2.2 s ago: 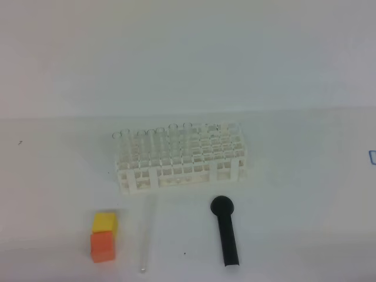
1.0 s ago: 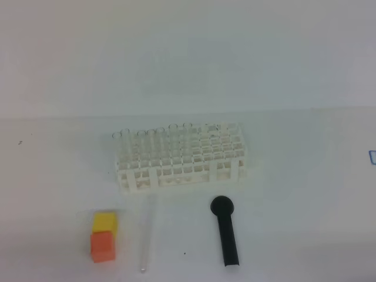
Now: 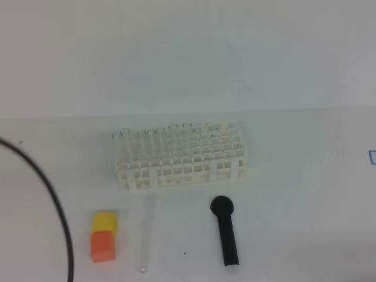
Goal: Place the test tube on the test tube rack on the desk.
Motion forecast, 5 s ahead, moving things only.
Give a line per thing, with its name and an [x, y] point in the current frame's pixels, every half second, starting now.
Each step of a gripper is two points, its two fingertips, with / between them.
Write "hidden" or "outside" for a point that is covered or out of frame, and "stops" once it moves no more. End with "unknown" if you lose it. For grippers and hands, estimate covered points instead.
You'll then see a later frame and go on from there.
clear glass test tube: [147, 234] [147, 234] [147, 234] [147, 234] hidden hidden [233, 146] [255, 153] [265, 190] [269, 197] [269, 198]
left gripper: outside [112, 184]/[128, 191] [120, 240]/[143, 244] [123, 251]/[147, 250] [131, 244]/[147, 244] [152, 223]/[161, 227] [216, 169]/[226, 180] [245, 179]/[254, 195] [256, 215]/[261, 235] [261, 224]/[266, 246] [261, 224]/[266, 246]
right gripper: outside outside outside outside outside outside outside outside outside [331, 197]/[336, 170] [292, 163]/[293, 125]

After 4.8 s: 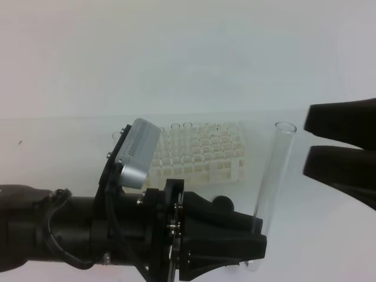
clear glass test tube: [269, 197] [268, 198] [268, 196] [286, 176] [321, 140] hidden hidden hidden hidden hidden hidden
left gripper: [261, 224]/[266, 246] [261, 224]/[266, 246] [260, 222]/[266, 245] [258, 228]/[266, 248] [244, 258]/[251, 268] [193, 261]/[200, 261] [130, 207]/[136, 210] [67, 153]/[72, 158] [42, 180]/[47, 188] [41, 189]/[45, 198] [22, 182]/[27, 190]
right gripper: [306, 162]/[307, 118] [271, 165]/[271, 136] [250, 167]/[249, 148] [265, 155]/[266, 132] [325, 144]/[328, 121] [374, 172]/[375, 156] [373, 177]/[375, 157] [372, 183]/[375, 157] [370, 202]/[374, 172] [370, 207]/[373, 176] [367, 184]/[372, 156]

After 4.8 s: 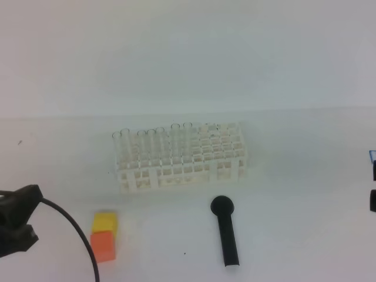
clear glass test tube: hidden [375, 191] [374, 189] [373, 207] [372, 215] [351, 183] [288, 120] [227, 108] [206, 122] hidden [199, 149]
left gripper: [37, 187]/[42, 197] [0, 173]/[5, 180] [4, 226]/[13, 233] [24, 242]/[37, 251] [37, 252]/[51, 261] stops
right gripper: [371, 201]/[374, 170] [361, 160]/[368, 135] [357, 160]/[365, 135] [354, 183]/[359, 156] [352, 194]/[356, 167] [320, 166]/[326, 147] [268, 94]/[281, 87] [214, 81]/[227, 77] [194, 98]/[207, 94] [186, 111]/[200, 105] [188, 94]/[200, 87]

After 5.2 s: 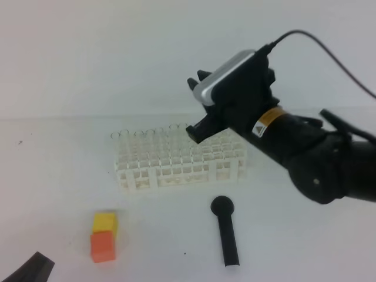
left gripper: [39, 253]/[53, 263] [39, 253]/[53, 263] [39, 253]/[53, 263] [39, 253]/[53, 263] [39, 253]/[54, 263] [40, 254]/[54, 263] [40, 254]/[55, 263] [37, 253]/[51, 262] [23, 251]/[35, 258] [13, 257]/[23, 261] [10, 270]/[19, 273]
right gripper: [190, 81]/[201, 73] [284, 23]/[301, 21] outside outside outside outside outside outside outside outside outside

